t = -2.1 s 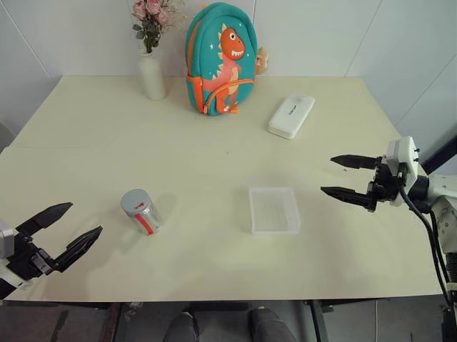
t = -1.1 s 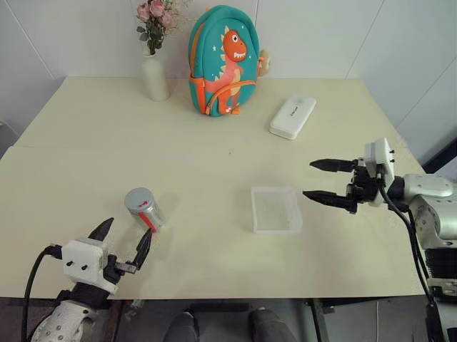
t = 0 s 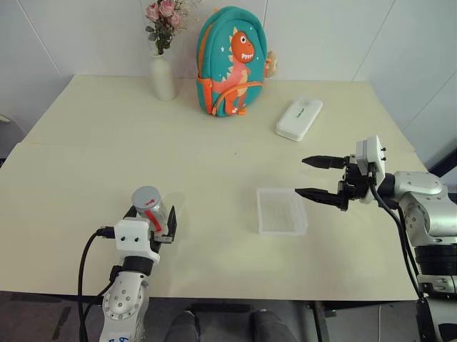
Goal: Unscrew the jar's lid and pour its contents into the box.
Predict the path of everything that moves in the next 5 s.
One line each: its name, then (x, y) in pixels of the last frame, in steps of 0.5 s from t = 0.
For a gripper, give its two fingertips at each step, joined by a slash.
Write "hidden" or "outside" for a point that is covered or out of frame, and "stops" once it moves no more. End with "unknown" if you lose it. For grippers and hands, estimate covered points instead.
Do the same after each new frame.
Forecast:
silver jar with red stripe: (153, 212) (153, 212) (163, 212) (178, 189) (206, 178) (222, 177) (222, 177) (223, 177) (225, 183) (227, 193) (226, 194)
round gray lid with red mark: (146, 198) (146, 198) (159, 197) (174, 173) (205, 159) (222, 158) (223, 159) (224, 159) (226, 165) (227, 174) (226, 175)
left gripper: (138, 202)/(174, 206) (137, 199)/(175, 202) (151, 199)/(176, 201) (170, 175)/(192, 185) (204, 163)/(220, 177) (221, 161)/(234, 178) (221, 162)/(234, 178) (222, 162)/(234, 179) (225, 168)/(236, 188) (228, 174)/(238, 198) (228, 175)/(237, 199)
right gripper: (301, 160)/(294, 190) (302, 161)/(294, 190) (299, 159)/(290, 188) (275, 136)/(256, 163) (254, 122)/(225, 142) (237, 127)/(207, 146) (230, 134)/(205, 151) (224, 140)/(203, 156) (219, 149)/(205, 169) (213, 157)/(207, 184) (208, 157)/(203, 188)

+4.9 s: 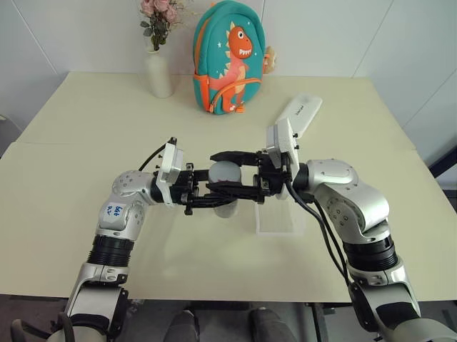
right gripper: (210, 157)/(205, 185) (198, 154)/(194, 198) (207, 153)/(202, 195) (215, 152)/(209, 193) (224, 151)/(216, 190) (226, 147)/(216, 187) (206, 145)/(194, 185) (209, 148)/(199, 185) (228, 151)/(216, 188) (243, 155)/(231, 192) (237, 150)/(226, 190)

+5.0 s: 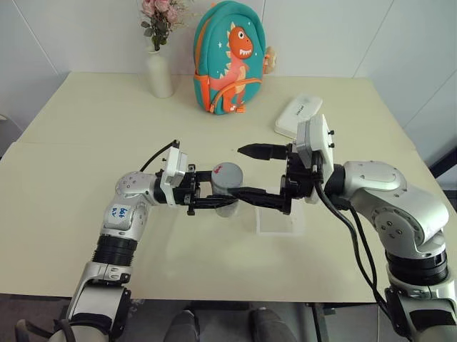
right gripper: (237, 150)/(226, 190) (216, 145)/(204, 183) (214, 148)/(203, 185) (229, 150)/(218, 188) (236, 151)/(225, 190) (242, 155)/(232, 193) (237, 156)/(226, 194) (228, 152)/(217, 190) (226, 153)/(216, 189) (224, 155)/(215, 187) (221, 155)/(214, 182)

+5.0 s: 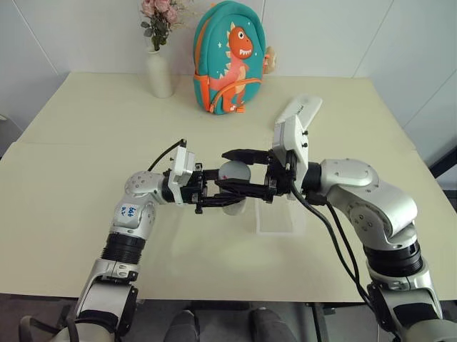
silver jar with red stripe: (234, 192) (234, 191) (233, 190) (232, 189) (238, 216) (232, 174) (204, 157) (225, 161) (241, 155) (273, 169) (298, 162)
round gray lid with red mark: (234, 174) (234, 173) (234, 172) (233, 170) (234, 133) (274, 114) (342, 181) (352, 217) (356, 220) (358, 221) (363, 223)
left gripper: (236, 174)/(246, 198) (235, 173)/(245, 197) (235, 172)/(245, 196) (233, 171)/(244, 194) (242, 201)/(248, 224) (233, 157)/(246, 182) (203, 143)/(218, 163) (224, 146)/(238, 167) (243, 141)/(252, 167) (279, 165)/(291, 161) (306, 162)/(314, 169)
right gripper: (221, 155)/(214, 182) (219, 155)/(215, 182) (217, 154)/(215, 182) (215, 152)/(215, 181) (215, 112)/(215, 148) (263, 92)/(253, 122) (342, 166)/(322, 177) (358, 205)/(337, 209) (369, 205)/(338, 213) (358, 193)/(333, 217) (362, 190)/(336, 214)

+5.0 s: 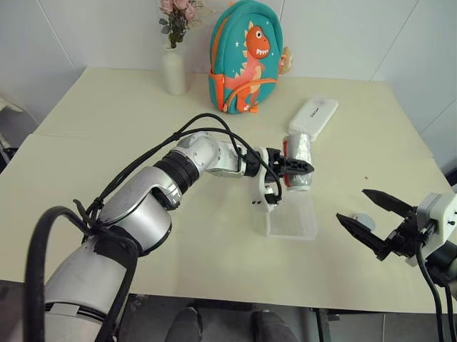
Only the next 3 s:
silver jar with red stripe: (298, 162) (311, 162) (281, 141) (222, 136) (221, 168) (219, 174) (217, 175)
round gray lid with red mark: (363, 223) (363, 223) (359, 221) hidden hidden hidden (353, 219)
small brown pellet: hidden (276, 207) (269, 203) (268, 203) stops
left gripper: (306, 162)/(314, 169) (316, 169)/(324, 176) (288, 145)/(299, 138) (218, 128)/(233, 136) (220, 154)/(236, 169) (219, 159)/(236, 182) (217, 162)/(231, 186)
right gripper: (362, 190)/(336, 214) (354, 185)/(328, 208) (346, 185)/(323, 209) (348, 175)/(331, 204) (336, 174)/(320, 203) (335, 172)/(320, 202) (335, 170)/(319, 199)

